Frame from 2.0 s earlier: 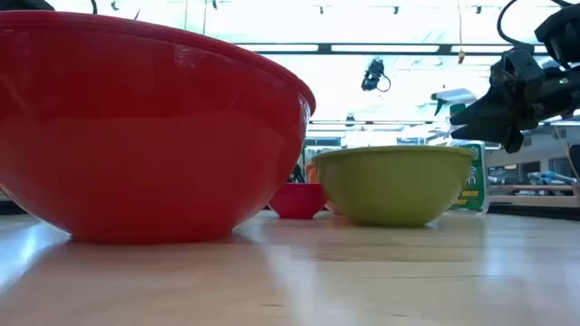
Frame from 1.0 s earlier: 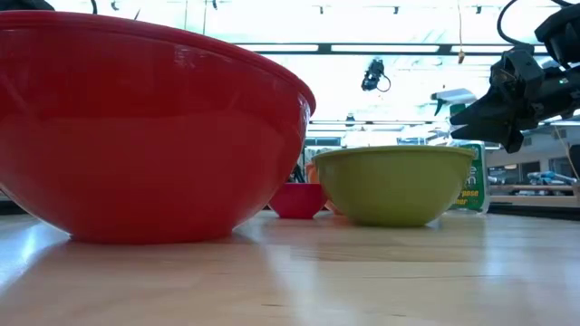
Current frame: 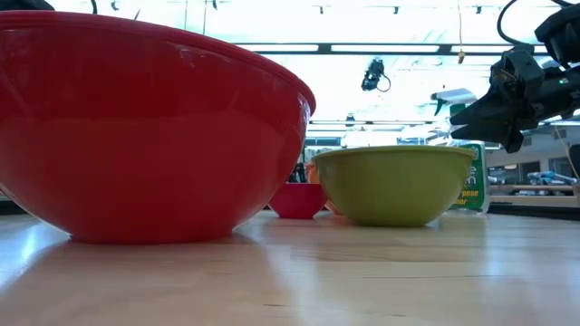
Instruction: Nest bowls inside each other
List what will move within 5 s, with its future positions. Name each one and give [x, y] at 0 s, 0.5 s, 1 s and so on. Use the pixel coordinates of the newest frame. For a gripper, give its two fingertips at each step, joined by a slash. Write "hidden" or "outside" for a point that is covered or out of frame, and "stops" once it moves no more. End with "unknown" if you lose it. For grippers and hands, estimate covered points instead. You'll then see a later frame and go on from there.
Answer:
robot's left gripper: [154, 115]/[155, 105] [157, 76]/[157, 63] [157, 72]/[156, 57] [152, 47]/[149, 30] [151, 56]/[150, 40] [169, 69]/[174, 55] [146, 68]/[154, 57] [153, 76]/[160, 64] [159, 87]/[172, 72] stops
robot's right gripper: [449, 124]/[451, 136] [449, 124]/[451, 136] [444, 51]/[444, 69] [448, 44]/[446, 64] [417, 42]/[418, 61] [375, 47]/[379, 64] [360, 87]/[372, 97] [405, 128]/[426, 134] [400, 152]/[426, 162] [386, 184]/[406, 191] [391, 196]/[402, 200]

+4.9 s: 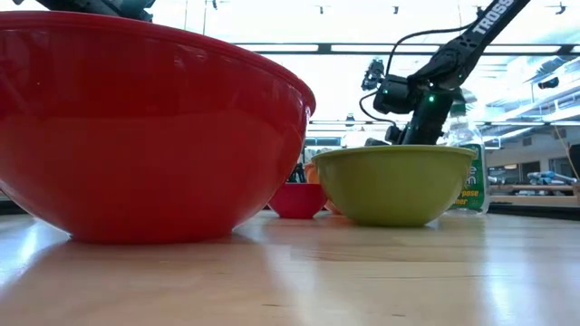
large red bowl: [145, 125] [145, 125] [145, 125] [145, 125] [145, 125] [145, 125] [145, 125] [145, 125] [153, 127] [170, 130] [204, 135]
orange bowl: [353, 187] [347, 187] [347, 165] [332, 122] [306, 60] [282, 17] [210, 5] [166, 72] hidden hidden hidden
robot's left gripper: [160, 86]/[173, 69] [161, 86]/[174, 69] [161, 86]/[174, 68] [161, 86]/[174, 68] [161, 86]/[174, 68] [161, 86]/[174, 67] [163, 82]/[174, 60] [159, 76]/[169, 53] stops
robot's right gripper: [390, 196]/[403, 201] [394, 195]/[394, 195] [384, 182]/[384, 182] [356, 136]/[357, 136] [328, 97]/[329, 97] [315, 60]/[315, 61] [248, 28]/[249, 29] [227, 122]/[229, 123] [245, 150]/[247, 151] [236, 129]/[259, 145] [288, 106]/[315, 123]

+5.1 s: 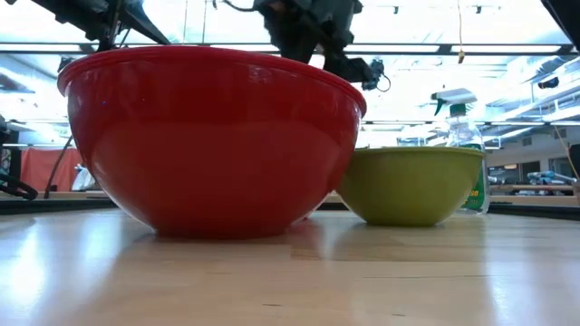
green bowl: [405, 184] [405, 184] [405, 184] [408, 184] [413, 178] [426, 138] [379, 59] [259, 53] hidden hidden hidden
robot's left gripper: [158, 77]/[169, 54] [153, 82]/[164, 60] [182, 79]/[188, 53] [186, 94]/[194, 69] [189, 92]/[197, 66] [186, 69]/[190, 42] [178, 46]/[180, 16] [180, 27]/outside [177, 38]/[179, 9] [156, 77]/[164, 53] [142, 137]/[162, 127]
robot's right gripper: [290, 96]/[316, 113] [367, 88]/[380, 96] [403, 158]/[408, 160] [404, 186]/[406, 186] [410, 188]/[410, 188] [410, 141]/[410, 141] [380, 87]/[380, 88] [289, 85]/[289, 85] [273, 136]/[273, 136] [259, 114]/[271, 126] [276, 60]/[295, 82]

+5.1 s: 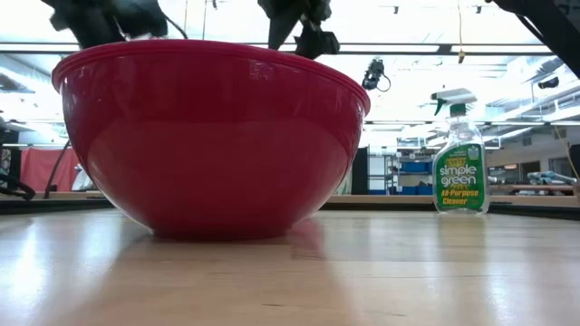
robot's left gripper: [145, 146]/[165, 137] [156, 178]/[177, 170] [160, 204]/[176, 200] [173, 202]/[174, 202] [182, 153]/[182, 153] [196, 82]/[196, 82] [213, 79]/[213, 79] [222, 147]/[223, 147] [215, 146]/[222, 140] [203, 85]/[208, 74] [178, 98]/[184, 87]
robot's right gripper: [274, 52]/[292, 74] [279, 37]/[293, 58] [281, 33]/[293, 51] [272, 29]/[285, 48] [279, 40]/[288, 55] [319, 28]/[326, 38] [351, 17]/[358, 27] [342, 20]/[349, 31] [338, 20]/[344, 32] [315, 104]/[324, 113] [319, 159]/[330, 165]

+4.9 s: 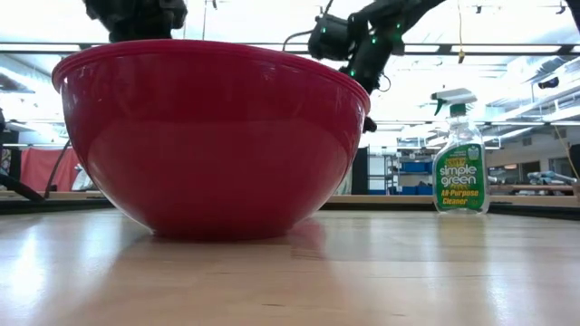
small pink bowl: hidden hidden [295, 200] hidden hidden [254, 33] hidden hidden hidden hidden hidden
robot's left gripper: [180, 98]/[186, 87] [177, 94]/[186, 81] [177, 93]/[186, 81] [178, 85]/[186, 71] [173, 64]/[180, 50] [174, 65]/[180, 51] [173, 66]/[179, 52] [173, 65]/[179, 51] [157, 80]/[160, 66] [134, 84]/[136, 66] [157, 84]/[155, 64]
robot's right gripper: [318, 149]/[328, 155] [315, 195]/[325, 198] [314, 196]/[314, 196] [312, 180]/[312, 180] [290, 84]/[290, 84] [260, 63]/[260, 63] [248, 135]/[248, 135] [244, 148]/[252, 153] [268, 90]/[281, 102] [332, 67]/[342, 85] [383, 60]/[386, 79]

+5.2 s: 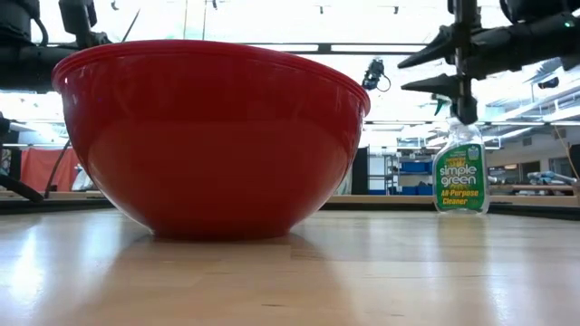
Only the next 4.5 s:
robot's left gripper: [157, 92]/[156, 72] [155, 108]/[157, 90] [156, 111]/[159, 101] stops
robot's right gripper: [396, 68]/[399, 86] [418, 103]/[420, 121] [422, 122]/[425, 138] [424, 131]/[424, 136] stops

